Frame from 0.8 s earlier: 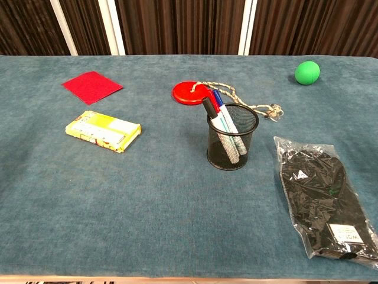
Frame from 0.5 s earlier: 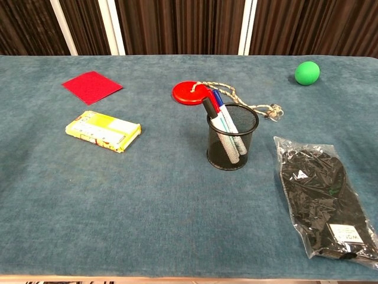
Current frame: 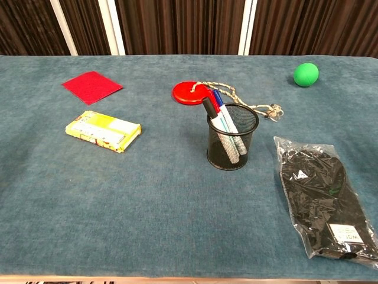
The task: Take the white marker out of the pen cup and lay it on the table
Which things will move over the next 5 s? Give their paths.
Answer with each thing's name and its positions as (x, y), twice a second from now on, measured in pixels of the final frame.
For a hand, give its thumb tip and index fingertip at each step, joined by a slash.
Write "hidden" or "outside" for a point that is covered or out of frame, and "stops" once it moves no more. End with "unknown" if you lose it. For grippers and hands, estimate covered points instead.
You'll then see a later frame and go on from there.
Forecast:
white marker with blue cap: (230, 122) (230, 122) (230, 122) (230, 122) (230, 122) (230, 122) (230, 122) (230, 122) (229, 119) (235, 100) (271, 49)
green ball: (306, 75) (303, 78) (300, 81) stops
black robot hand with orange thumb: outside outside (349, 91)/(318, 57) (291, 95)/(267, 73) (254, 97)/(237, 85) (229, 98)/(219, 92) (221, 97)/(214, 90) (218, 97)/(213, 90) (218, 92)/(213, 85) (228, 70)/(222, 65) (271, 9)/(262, 7)

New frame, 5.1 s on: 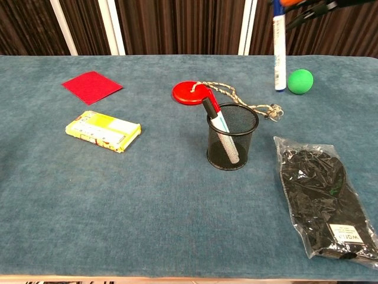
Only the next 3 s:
white marker with blue cap: (279, 44) (313, 51) (312, 94) (311, 101) (280, 120) (273, 124) (273, 124)
black robot hand with orange thumb: (282, 2)/(272, 0) (316, 10)/(301, 9) (312, 61)/(300, 57) (316, 71)/(308, 63) (309, 88)/(301, 67) (340, 51)/(334, 10) outside

